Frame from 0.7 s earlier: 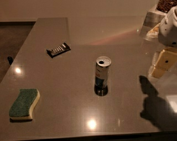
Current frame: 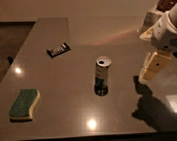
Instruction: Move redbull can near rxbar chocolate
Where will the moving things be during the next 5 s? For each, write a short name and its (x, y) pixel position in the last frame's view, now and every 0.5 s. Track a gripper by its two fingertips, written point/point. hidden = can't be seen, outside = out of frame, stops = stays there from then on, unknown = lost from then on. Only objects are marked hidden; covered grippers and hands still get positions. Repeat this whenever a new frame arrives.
Red Bull can: (102, 72) (102, 72) (102, 72) (102, 72) (102, 71) (98, 64) (88, 59) (77, 55) (66, 51) (63, 48) (63, 46)
robot gripper: (142, 81)/(140, 37) (118, 83)/(120, 43) (100, 84)/(105, 46) (96, 82)/(100, 51) (93, 74)/(96, 56) (89, 65)/(92, 51) (80, 58)/(82, 47) (68, 53)/(70, 42) (57, 50)/(59, 39) (54, 46)/(56, 36) (54, 44)/(56, 35)

